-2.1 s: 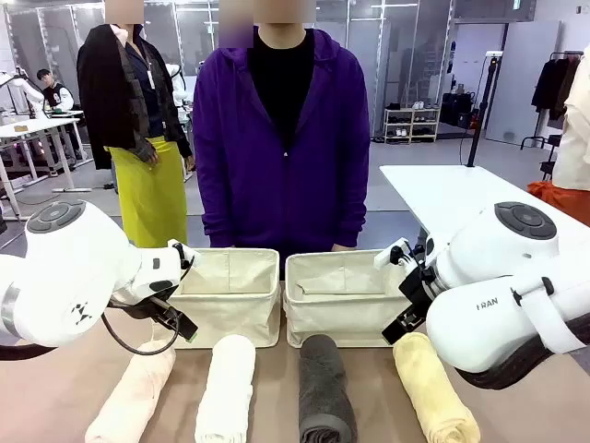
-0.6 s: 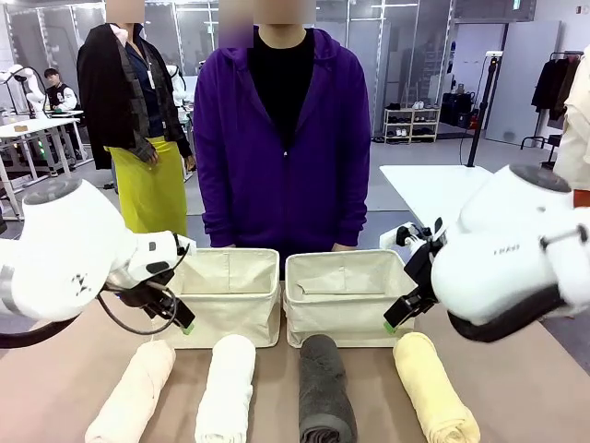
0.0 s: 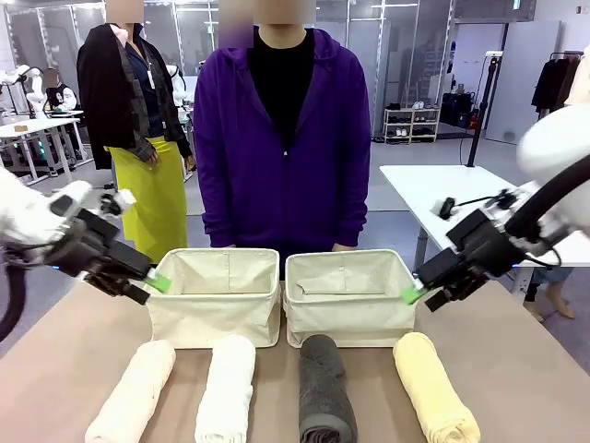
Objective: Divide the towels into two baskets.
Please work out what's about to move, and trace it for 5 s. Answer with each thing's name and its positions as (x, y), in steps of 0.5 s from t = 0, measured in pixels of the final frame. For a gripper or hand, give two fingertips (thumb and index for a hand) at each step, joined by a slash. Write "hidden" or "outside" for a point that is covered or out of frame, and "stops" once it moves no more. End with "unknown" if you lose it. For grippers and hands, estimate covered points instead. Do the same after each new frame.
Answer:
hand on the left: (236, 267)/(229, 281) (236, 267)/(229, 281) (236, 267)/(229, 281) (237, 262)/(230, 275) (238, 239)/(233, 252) (222, 233)/(208, 257) (227, 241)/(216, 262) (222, 236)/(212, 258) (219, 237)/(210, 259) (215, 237)/(207, 260) (212, 237)/(205, 261)
hand on the right: (330, 265)/(337, 280) (330, 265)/(337, 280) (330, 265)/(337, 280) (331, 265)/(338, 280) (334, 267)/(341, 281) outside (360, 267)/(367, 281) outside outside outside (326, 268)/(334, 281)
robot's left gripper: (169, 290)/(149, 299) (64, 254)/(74, 280) outside outside outside outside outside outside outside (15, 283)/outside (58, 318)/(30, 323)
robot's right gripper: (428, 308)/(405, 300) (506, 276)/(508, 239) outside outside outside stops

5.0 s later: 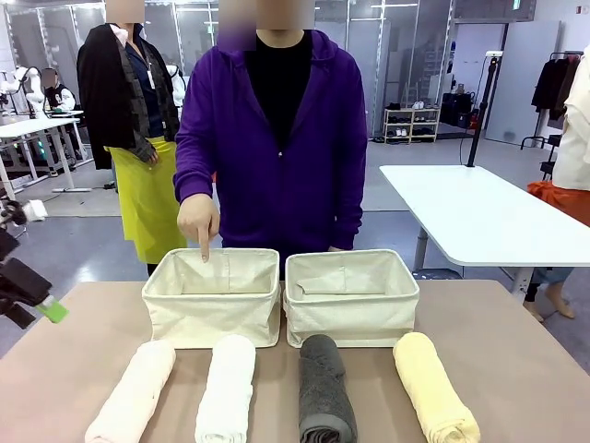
rolled pale pink towel: (132, 395) (132, 395) (132, 395) (133, 396) (134, 398) (134, 399) (135, 400) (134, 399) (132, 389) (134, 349) (157, 271)
robot's left gripper: (58, 318)/(30, 323) (96, 345)/(60, 346) (135, 352)/(95, 355) (155, 356)/(111, 362) (160, 374)/(115, 381) (163, 397)/(130, 402) (155, 398)/(138, 400) (156, 397)/(137, 399) (156, 385)/(138, 385) (158, 356)/(147, 348) (178, 272)/(179, 256)

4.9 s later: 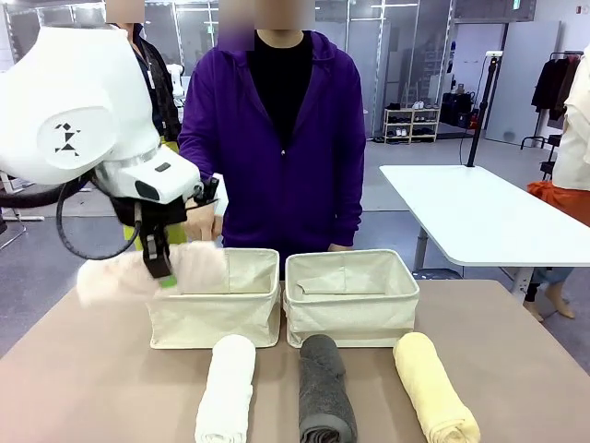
rolled pale pink towel: (152, 274) (179, 259) (196, 260) (211, 266) (220, 276) (225, 288) (227, 294) stops
hand on the left: (216, 236)/(208, 261) (219, 235)/(211, 259) (229, 243)/(221, 263) (241, 253)/(233, 270) outside outside outside outside outside (233, 265)/(227, 280) (234, 265)/(227, 280)
robot's left gripper: (170, 286)/(169, 270) (198, 266)/(200, 251) (202, 268)/(205, 253) (221, 270)/(225, 257) (227, 287)/(231, 275) (229, 297)/(235, 271) (230, 294)/(237, 268) (232, 295)/(238, 268) (232, 295)/(238, 268) (231, 278)/(233, 253) (194, 242)/(192, 233)

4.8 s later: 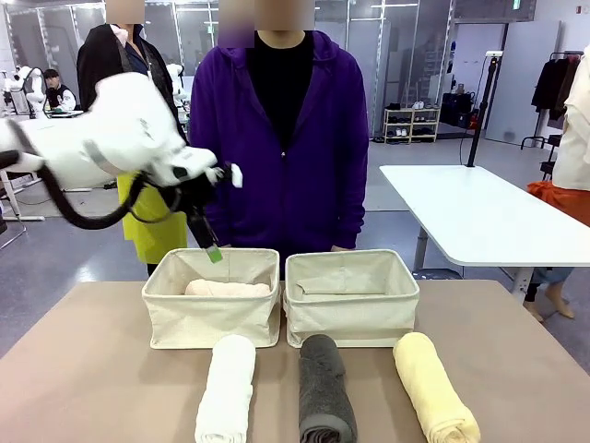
hand on the left: (233, 265)/(227, 280) (234, 265)/(227, 280) (237, 266)/(230, 281) (248, 266)/(240, 281) (257, 265)/(250, 280) (256, 264)/(248, 279) (244, 265)/(237, 280) (230, 267)/(223, 281) stops
hand on the right: (329, 266)/(336, 281) (330, 266)/(337, 281) (331, 264)/(338, 279) (336, 249)/(344, 264) (343, 228)/(353, 248) (340, 234)/(352, 257) (336, 234)/(348, 257) (332, 234)/(345, 257) (327, 235)/(339, 258) stops
robot's left gripper: (217, 258)/(214, 241) (139, 237)/(146, 238) (25, 272)/(42, 278) outside/(6, 299) stops
robot's right gripper: outside outside outside outside outside outside outside (584, 339)/(561, 302) (509, 339)/(477, 312) (471, 344)/(434, 326) (446, 361)/(406, 350)

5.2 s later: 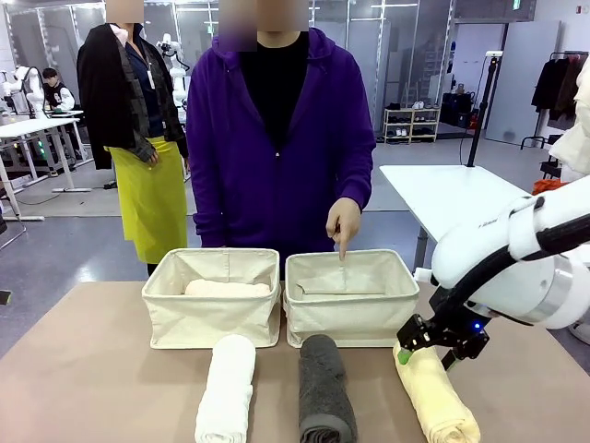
rolled yellow towel: (435, 391) (435, 392) (436, 389) (438, 380) (441, 371) (404, 293) (400, 283) (383, 281) (360, 278) (346, 281) (343, 291)
robot's right gripper: (443, 368)/(402, 361) (431, 385)/(403, 383) (427, 385)/(404, 384) (428, 384)/(404, 384) (421, 363)/(405, 376) (390, 285)/(387, 306) (382, 280)/(381, 301) (362, 267)/(367, 288) (331, 265)/(339, 281) (331, 277)/(338, 294) (329, 276)/(340, 301)

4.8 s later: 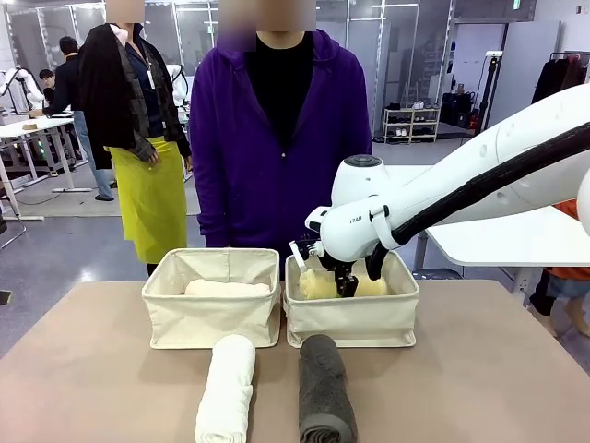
hand on the right: outside outside outside outside outside outside (343, 263)/(350, 278) (342, 264)/(350, 279) (343, 256)/(349, 268) (349, 221)/(348, 234) (350, 235)/(357, 258)
robot's right gripper: (329, 276)/(340, 301) (327, 271)/(338, 297) (327, 271)/(338, 298) (327, 271)/(338, 298) (331, 261)/(340, 287) (373, 237)/(373, 259) (432, 262)/(430, 259) (536, 305)/(545, 285) outside outside outside

